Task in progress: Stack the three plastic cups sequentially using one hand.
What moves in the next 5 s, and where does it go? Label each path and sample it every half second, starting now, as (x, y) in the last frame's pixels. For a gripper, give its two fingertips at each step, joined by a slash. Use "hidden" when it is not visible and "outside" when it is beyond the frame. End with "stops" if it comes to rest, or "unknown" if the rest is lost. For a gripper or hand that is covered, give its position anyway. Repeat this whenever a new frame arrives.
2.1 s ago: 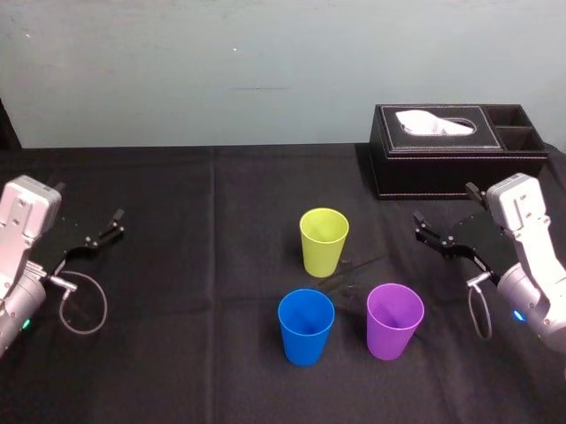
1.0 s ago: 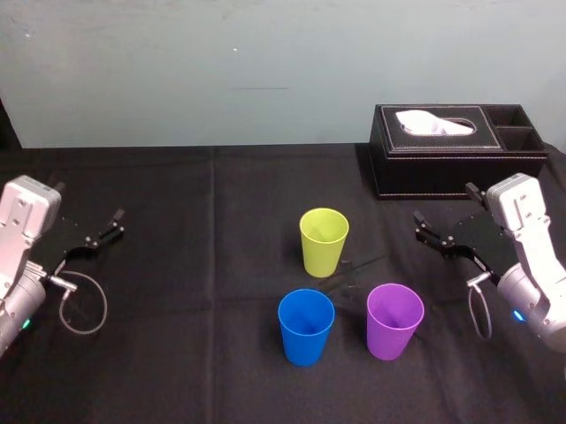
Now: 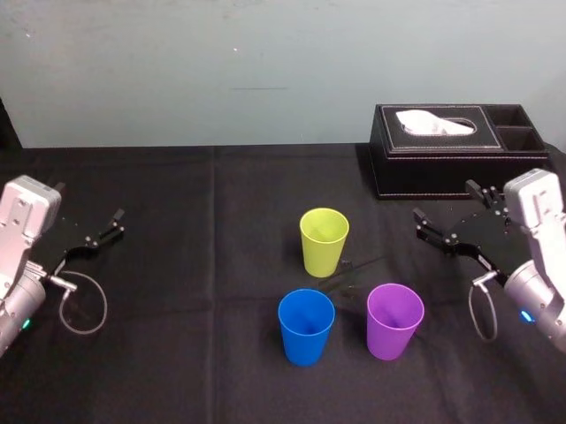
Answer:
robot's right gripper: (415, 206)/(464, 182) (432, 219)/(480, 191) (453, 253)/(496, 216) (442, 311)/(477, 266) (420, 342)/(450, 296) (404, 355)/(431, 311) (395, 349)/(422, 307) (378, 334)/(406, 294) (369, 331)/(396, 291) (372, 325)/(393, 294) (373, 324)/(393, 294)

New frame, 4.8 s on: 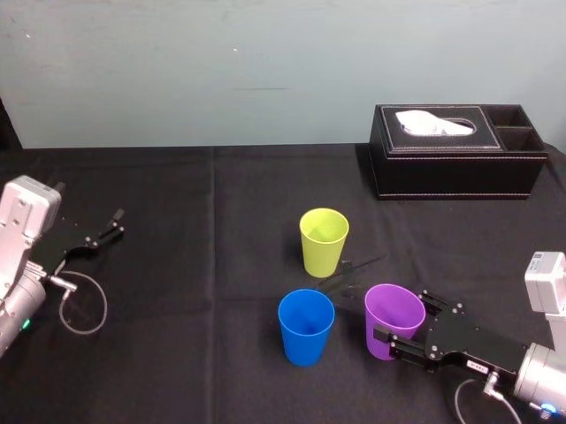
purple plastic cup: (392, 322) (392, 322) (397, 276) (387, 235) (353, 201) (341, 200) (330, 199) (323, 200) (325, 203) (325, 218) (324, 235)
robot's right gripper: (373, 324)/(393, 294) (373, 324)/(393, 294) (380, 287)/(404, 259) (367, 224)/(393, 200) (328, 196)/(356, 174) (310, 192)/(338, 170) (303, 193)/(330, 171) (300, 198)/(326, 175) (303, 198)/(330, 177) (304, 204)/(329, 183) (300, 208)/(334, 180)

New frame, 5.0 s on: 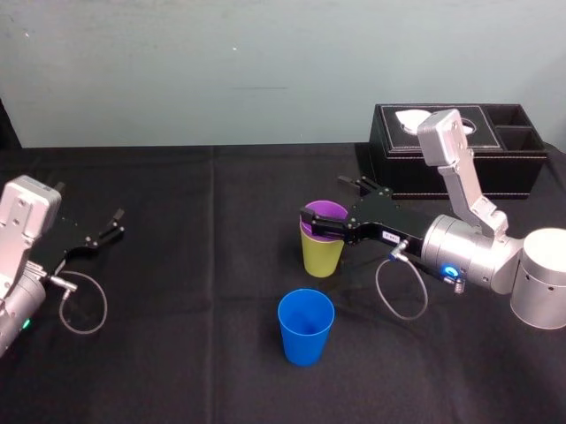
robot's right gripper: (300, 208)/(334, 180) (300, 207)/(335, 178) (333, 225)/(365, 192) (352, 290)/(376, 248) (339, 334)/(361, 287) (325, 347)/(346, 299) (312, 354)/(332, 305) (294, 349)/(315, 300) (287, 346)/(308, 298) (289, 339)/(305, 303) (290, 339)/(305, 304)

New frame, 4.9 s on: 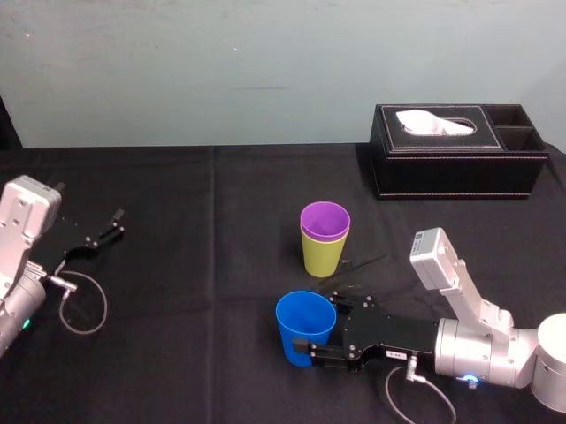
blue plastic cup: (305, 327) (312, 313) (322, 291) (338, 240) (336, 216) (334, 193) (332, 197) (330, 201) (329, 205) (327, 211) (325, 231)
robot's right gripper: (290, 339)/(305, 304) (291, 334)/(306, 299) (307, 303)/(323, 269) (325, 237)/(344, 205) (320, 203)/(341, 176) (318, 193)/(339, 169) (314, 193)/(336, 169) (312, 199)/(334, 176) (312, 208)/(333, 185) (311, 209)/(335, 183) (309, 212)/(338, 180)

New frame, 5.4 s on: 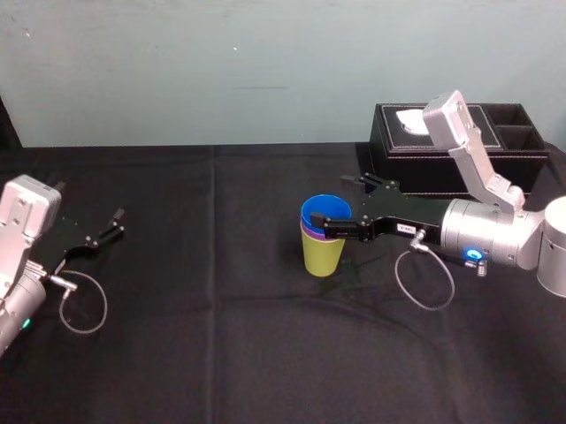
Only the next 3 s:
robot's right gripper: (308, 214)/(337, 181) (341, 196)/(372, 168) (391, 198)/(425, 175) (398, 205)/(433, 183) stops

